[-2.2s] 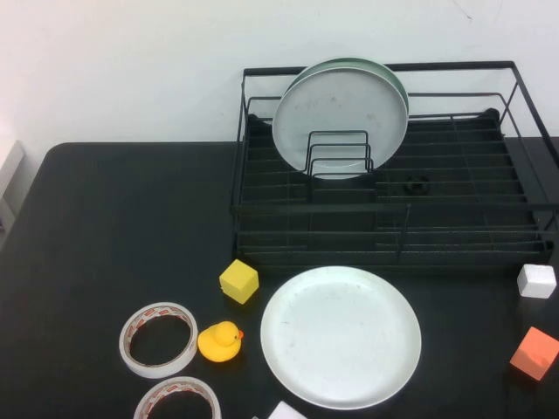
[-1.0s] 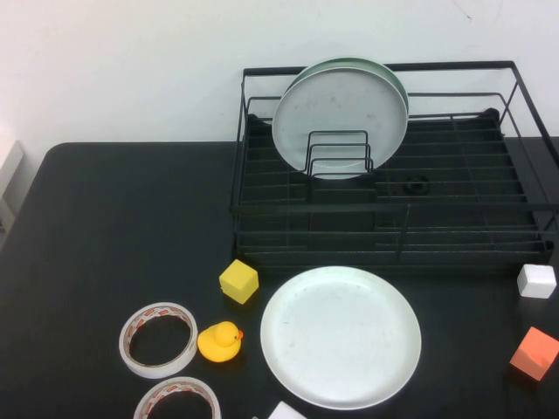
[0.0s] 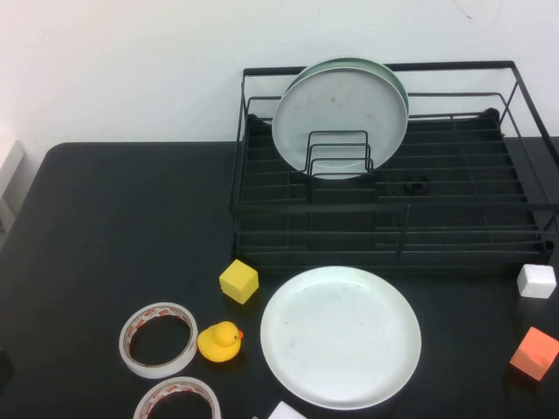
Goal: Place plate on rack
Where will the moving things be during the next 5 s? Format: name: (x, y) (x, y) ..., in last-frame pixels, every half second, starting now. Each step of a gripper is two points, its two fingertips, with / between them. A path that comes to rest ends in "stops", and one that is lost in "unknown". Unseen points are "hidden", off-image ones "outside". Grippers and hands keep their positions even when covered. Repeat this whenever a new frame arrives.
white plate: (341, 337) (341, 337) (341, 337) (341, 337) (341, 337) (341, 337) (342, 335) (348, 316) (357, 276) (373, 248) (392, 228)
robot's left gripper: (6, 362)/(6, 362) (68, 278)/(68, 278) (212, 291)/(218, 302) (329, 380)/(341, 417) (355, 388)/outside (354, 403)/outside (360, 415)/(361, 417) (371, 402)/(371, 403) (381, 361)/(382, 362) (409, 316)/(409, 317) (415, 289)/(415, 290)

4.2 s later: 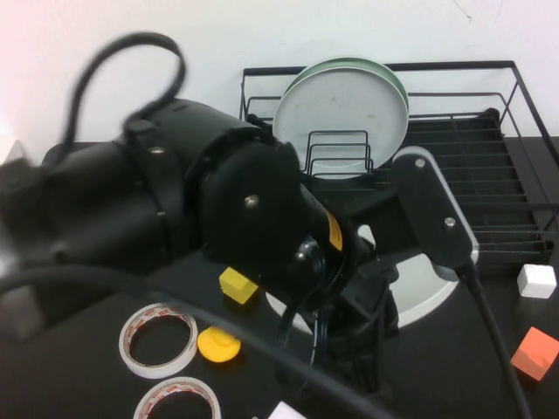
white plate: (361, 260) (380, 240) (400, 219) (410, 209) (413, 204) (411, 194) (416, 177) (447, 98) (452, 33) (404, 40) (370, 63)
robot's left gripper: (387, 334)/(387, 334) (422, 297)/(422, 298) (416, 288)/(417, 288) (421, 285)/(421, 286) (430, 284)/(430, 285) (441, 286)/(443, 293) (418, 239)/(460, 291) (343, 292)/(344, 292) (300, 368)/(300, 368) stops
robot's right gripper: outside outside outside (496, 156)/(526, 186) (468, 171)/(489, 197) (472, 169)/(476, 174) (477, 161)/(481, 165) (509, 30)/(516, 26) outside outside (386, 20)/(388, 12)

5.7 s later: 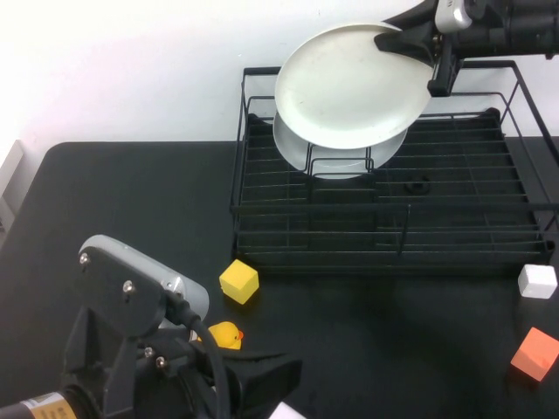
white plate: (354, 86) (352, 83) (350, 81) (350, 80) (352, 83) (351, 91) (354, 102) (345, 124) (337, 135) stops
robot's left gripper: (295, 371)/(295, 371) (293, 373)/(294, 373) (293, 373)/(294, 373) (294, 376)/(295, 376) (294, 376)/(294, 376) (294, 376)/(294, 376) (294, 376)/(294, 376) (294, 377)/(294, 377) (274, 369)/(274, 369) (151, 347)/(151, 347) (44, 334)/(44, 334)
robot's right gripper: (379, 40)/(381, 32) (374, 41)/(377, 33) (372, 37)/(374, 28) (375, 31)/(377, 22) (374, 39)/(376, 30) (372, 52)/(374, 43) (375, 48)/(377, 40) (370, 56)/(381, 25) outside outside outside

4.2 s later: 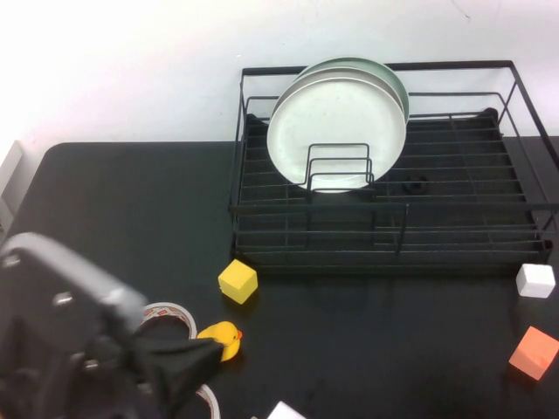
robot's left gripper: (221, 354)/(221, 354) (108, 345)/(109, 345) (33, 335)/(33, 335) (31, 336)/(31, 336) (30, 336)/(30, 336) (30, 336)/(30, 336) (29, 336)/(29, 336) (29, 336)/(29, 336) (29, 336)/(29, 336) (29, 336)/(29, 336) (37, 358)/(37, 358)

